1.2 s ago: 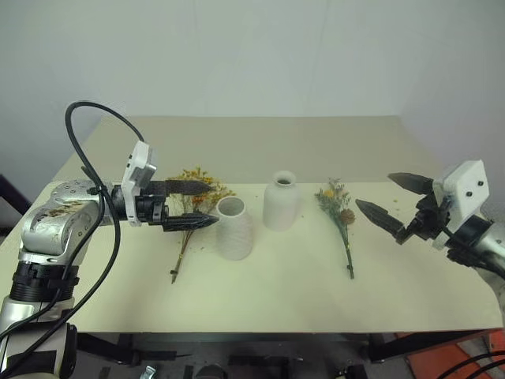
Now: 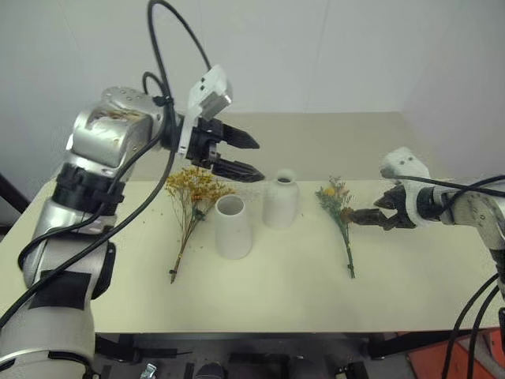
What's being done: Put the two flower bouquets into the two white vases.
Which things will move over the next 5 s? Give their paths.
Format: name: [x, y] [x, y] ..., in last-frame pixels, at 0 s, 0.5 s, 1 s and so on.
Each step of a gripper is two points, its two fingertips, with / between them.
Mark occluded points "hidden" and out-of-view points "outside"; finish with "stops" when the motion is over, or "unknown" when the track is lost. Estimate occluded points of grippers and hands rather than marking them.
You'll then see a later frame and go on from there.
green bouquet with pine cone: [339, 217] [339, 217] [334, 215] [330, 193] [313, 138] [296, 84] [285, 75] [275, 105] [267, 131] [272, 138] [276, 142]
left gripper: [265, 178]/[260, 147] [290, 193]/[286, 164] [290, 199]/[287, 170] [282, 201]/[277, 172] [273, 198]/[265, 171] [264, 195]/[253, 171] [259, 194]/[246, 170] [255, 192]/[242, 168] [247, 190]/[233, 167] [215, 199]/[196, 178] [191, 213]/[168, 197]
right gripper: [346, 216]/[373, 204] [336, 234]/[354, 224] [333, 234]/[345, 225] [336, 210]/[340, 206] [313, 170]/[317, 167] [289, 130]/[294, 128] [276, 121]/[285, 118] [269, 137]/[289, 130] [264, 151]/[294, 141] [271, 174]/[294, 152] [276, 198]/[293, 167]

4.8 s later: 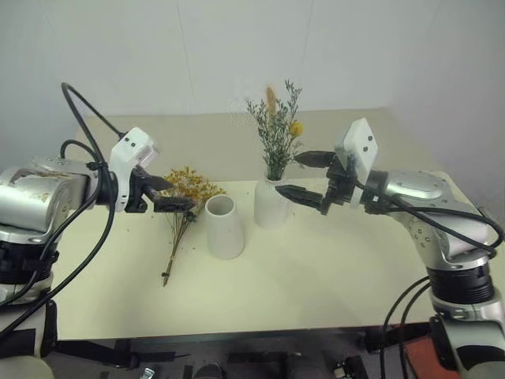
yellow flower bouquet: [189, 212] [189, 212] [189, 212] [183, 200] [175, 185] [172, 125] [211, 81] [208, 70] [213, 93] [225, 108] [232, 166]
left gripper: [196, 204]/[174, 186] [182, 226]/[159, 213] [184, 235]/[168, 223] [178, 228]/[167, 217] [172, 219]/[167, 209] [175, 168]/[174, 164] [220, 145]/[217, 142] [225, 136]/[222, 133] [230, 158]/[226, 155] [234, 175]/[231, 172] [230, 199]/[205, 174]
right gripper: [275, 187]/[294, 158] [279, 213]/[291, 180] [252, 205]/[260, 169] [247, 206]/[255, 170] [244, 208]/[252, 171] [244, 208]/[251, 172] [256, 212]/[267, 178] stops

